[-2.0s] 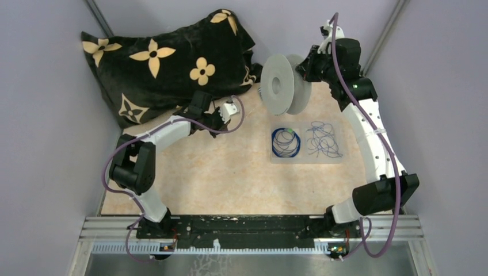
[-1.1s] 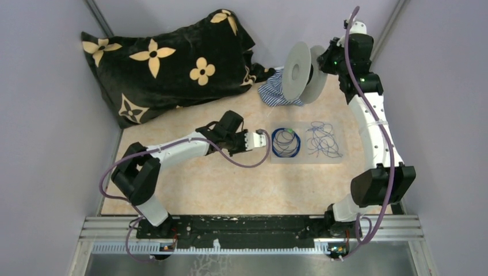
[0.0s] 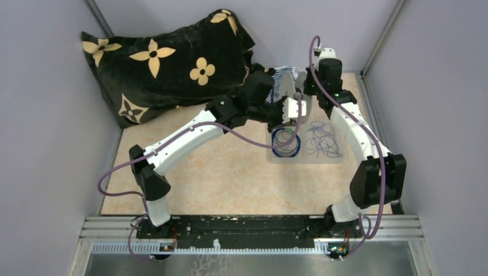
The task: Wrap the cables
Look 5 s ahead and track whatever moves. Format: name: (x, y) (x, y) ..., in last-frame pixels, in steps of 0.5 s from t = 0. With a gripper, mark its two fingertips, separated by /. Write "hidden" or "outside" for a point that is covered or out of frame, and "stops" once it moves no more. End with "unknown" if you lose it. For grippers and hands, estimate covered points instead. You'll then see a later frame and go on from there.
grey plastic spool: (296, 97) (288, 113) (284, 117) (279, 115) (274, 109) (270, 104) (266, 100) (266, 101) (268, 99) (272, 100) (276, 107)
thin white cable: (294, 101) (282, 99) (276, 103) (271, 104) (267, 103) (264, 101) (261, 100) (261, 100) (262, 92) (264, 89) (270, 95)
robot's left gripper: (296, 124)/(296, 124) (274, 77)/(274, 77) (253, 68)/(253, 68) (246, 89)/(246, 89) (246, 105)/(246, 105) (248, 110)/(248, 110) (250, 110)/(250, 110) (252, 113)/(252, 113) (255, 124)/(254, 126) (250, 124)/(251, 129) (241, 113)/(242, 125)
robot's right gripper: (305, 83)/(306, 83) (294, 94)/(294, 94) (290, 96)/(290, 96) (285, 100)/(285, 100) (283, 89)/(283, 88) (281, 82)/(281, 82) (277, 82)/(278, 82) (277, 83)/(278, 83) (282, 81)/(282, 81) (286, 80)/(286, 80) (288, 86)/(288, 86)

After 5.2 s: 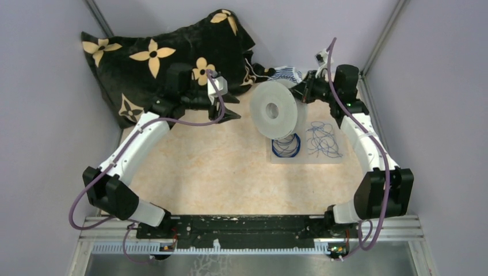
grey plastic spool: (278, 109) (270, 129) (268, 136) (269, 138) (269, 137) (269, 135) (267, 126) (264, 118) (259, 112) stops
thin white cable: (271, 98) (268, 123) (265, 131) (266, 133) (266, 132) (265, 130) (263, 123) (260, 117) (257, 111) (257, 109) (258, 107)
robot's left gripper: (239, 103)/(241, 116) (238, 101)/(238, 112) (236, 122)/(235, 129) (236, 128)/(235, 133) (234, 132)/(234, 132) (237, 137)/(237, 137) (244, 129)/(244, 129) (248, 126)/(248, 126) (252, 127)/(252, 127) (254, 128)/(254, 128) (255, 130)/(255, 130)
robot's right gripper: (287, 91)/(287, 91) (272, 110)/(272, 110) (267, 119)/(268, 119) (268, 118)/(268, 118) (269, 118)/(269, 118) (270, 115)/(270, 115) (272, 105)/(272, 104) (271, 97)/(271, 97) (268, 90)/(268, 90) (268, 89)/(269, 88) (270, 86)/(270, 86)

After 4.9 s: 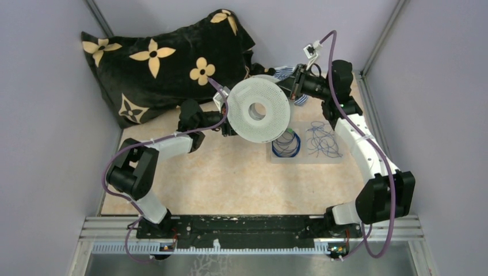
grey plastic spool: (260, 109) (261, 108) (263, 108) (270, 96) (276, 92) (279, 97) (276, 116) (269, 132) (269, 135) stops
thin white cable: (258, 107) (259, 106) (261, 104) (264, 89) (267, 82) (271, 88) (272, 107) (267, 126) (267, 130) stops
robot's left gripper: (255, 130)/(255, 130) (257, 131)/(257, 131) (257, 133)/(257, 133) (257, 136)/(257, 137) (249, 134)/(249, 138) (240, 107)/(241, 121) (233, 96)/(235, 111) (229, 119)/(228, 127) (233, 127)/(232, 136) (236, 128)/(236, 135) (239, 132)/(240, 138)
robot's right gripper: (270, 86)/(270, 86) (272, 86)/(272, 86) (273, 85)/(273, 85) (283, 75)/(283, 75) (290, 71)/(291, 71) (292, 78)/(293, 78) (282, 95)/(282, 95) (270, 111)/(270, 111) (266, 115)/(267, 115) (268, 118)/(268, 118) (269, 118)/(270, 118)

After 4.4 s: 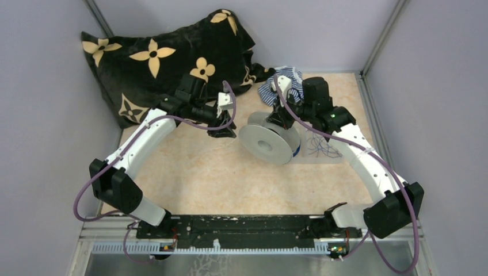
grey plastic spool: (269, 138) (270, 138) (270, 137) (271, 137) (265, 135) (259, 134) (253, 132) (253, 127) (256, 120) (259, 109) (262, 107)
thin white cable: (268, 133) (268, 132) (269, 132) (269, 132) (264, 131) (258, 129) (253, 128) (253, 124) (255, 117) (257, 105) (259, 100)
robot's left gripper: (236, 129)/(237, 136) (238, 130)/(239, 136) (240, 135)/(241, 137) (239, 137)/(239, 137) (243, 133)/(243, 133) (247, 139)/(247, 139) (247, 138)/(247, 138) (247, 136)/(247, 136) (247, 140)/(247, 140) stops
robot's right gripper: (267, 119)/(267, 118) (269, 118)/(270, 118) (270, 118)/(270, 118) (270, 118)/(270, 118) (265, 121)/(265, 121) (256, 116)/(256, 116) (256, 108)/(256, 108) (258, 103)/(259, 103) (262, 97)/(262, 97) (267, 87)/(268, 87) (268, 86)/(268, 86)

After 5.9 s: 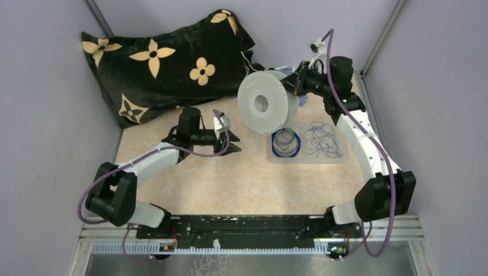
grey plastic spool: (268, 102) (271, 107) (267, 122) (264, 132) (266, 134) (266, 134) (261, 134) (255, 135) stops
thin white cable: (263, 91) (266, 97) (264, 116) (263, 126) (263, 129) (264, 129) (259, 129) (254, 130) stops
robot's left gripper: (240, 141)/(242, 149) (237, 125)/(238, 136) (232, 97)/(234, 108) (235, 118)/(234, 127) (235, 130)/(235, 132) (232, 128)/(232, 128) (234, 122)/(234, 122) (246, 124)/(246, 124) (245, 123)/(245, 123) (245, 124)/(245, 124) (242, 127)/(241, 129)
robot's right gripper: (279, 82)/(279, 82) (281, 87)/(281, 87) (270, 102)/(270, 102) (262, 114)/(262, 114) (263, 114)/(263, 114) (262, 115)/(263, 114) (263, 115)/(264, 115) (258, 111)/(258, 110) stops

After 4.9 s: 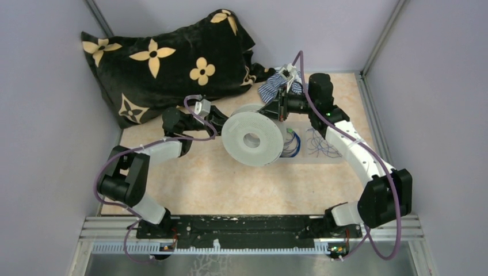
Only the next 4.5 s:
grey plastic spool: (254, 135) (253, 133) (254, 130) (253, 125) (247, 121) (238, 117) (232, 116) (233, 119) (234, 120) (230, 124)
thin white cable: (252, 130) (251, 129) (249, 125) (247, 119) (242, 115) (234, 112) (229, 111) (230, 112) (232, 113) (230, 122)
robot's left gripper: (242, 126)/(242, 128) (236, 124)/(235, 130) (226, 120)/(226, 131) (213, 116)/(214, 128) (194, 98)/(201, 110) (191, 102)/(199, 113) (193, 103)/(202, 115) (200, 105)/(208, 118) stops
robot's right gripper: (256, 112)/(256, 112) (257, 111)/(257, 111) (258, 107)/(258, 106) (259, 102)/(260, 102) (258, 103)/(259, 103) (246, 104)/(246, 104) (240, 104)/(240, 104) (241, 110)/(243, 111) (245, 110)/(249, 112) (251, 109)/(256, 112)

